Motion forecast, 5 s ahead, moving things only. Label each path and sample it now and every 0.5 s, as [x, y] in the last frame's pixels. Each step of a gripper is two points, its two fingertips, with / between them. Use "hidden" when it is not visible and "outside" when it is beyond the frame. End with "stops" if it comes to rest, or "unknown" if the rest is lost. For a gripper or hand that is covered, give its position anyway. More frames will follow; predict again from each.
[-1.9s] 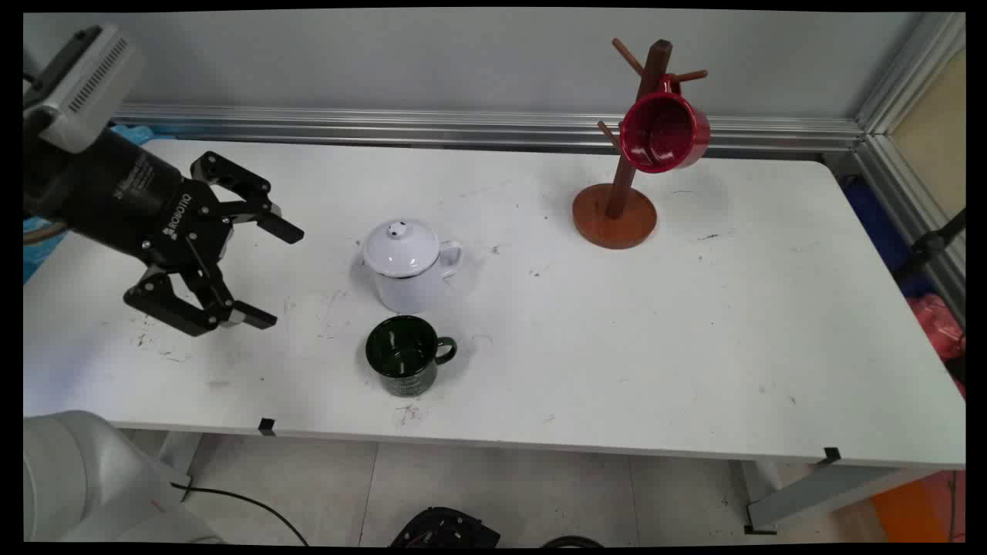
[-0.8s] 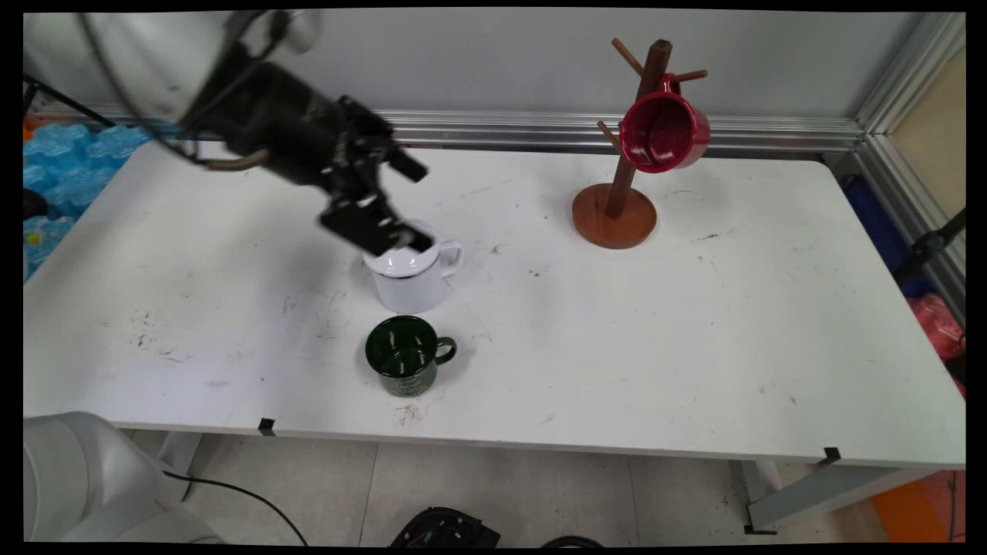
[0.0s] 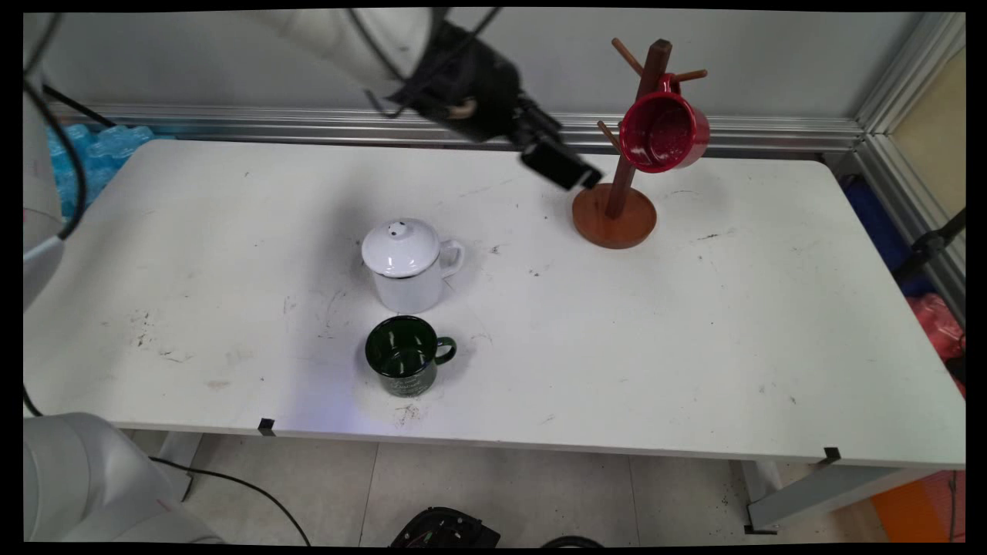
red mug: [665, 129] [665, 129] [665, 129] [665, 129] [665, 129] [668, 131] [671, 132] [678, 130] [695, 125] [714, 134] [734, 142]
black two-finger gripper: [598, 180]/[561, 131] [672, 151]/[631, 119] [708, 134]/[668, 111] [724, 134]/[678, 114] [728, 137]/[677, 119] [711, 136]/[686, 124] [707, 136]/[693, 128] [711, 133]/[703, 128] [729, 131]/[721, 126] [748, 148]/[741, 142] [768, 166]/[761, 158]

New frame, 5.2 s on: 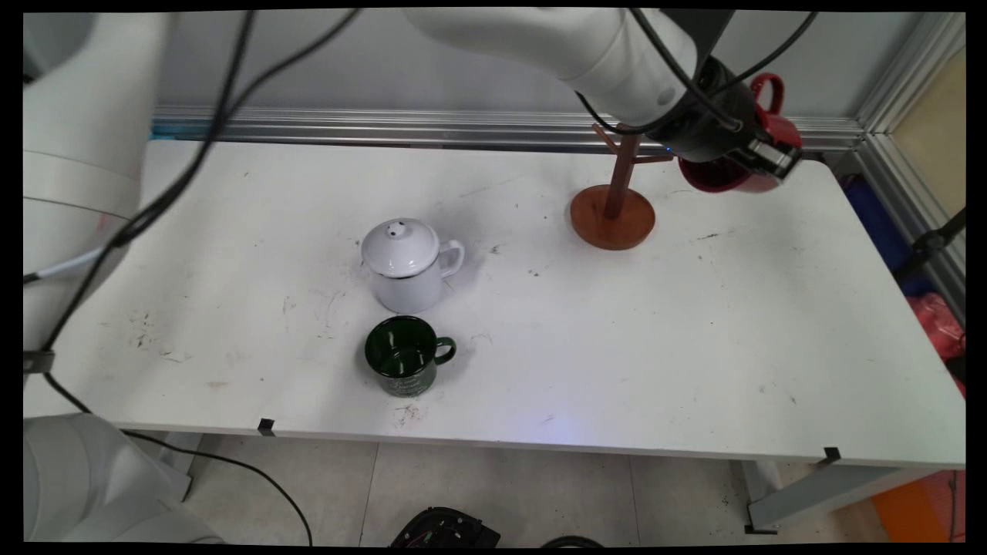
red mug: [742, 145] [684, 131] [626, 118] [571, 118] [513, 124] [466, 122] [445, 125] [440, 138] [436, 150] [431, 162] [426, 171]
black two-finger gripper: [776, 173]/[770, 165] [707, 165]/[702, 157] [638, 157]/[635, 148] [572, 157]/[568, 149] [503, 160]/[500, 152] [453, 155]/[450, 148] [430, 156]/[428, 149] [425, 166]/[423, 160] [420, 177]/[419, 170] [416, 187]/[414, 180] [412, 194]/[411, 186]

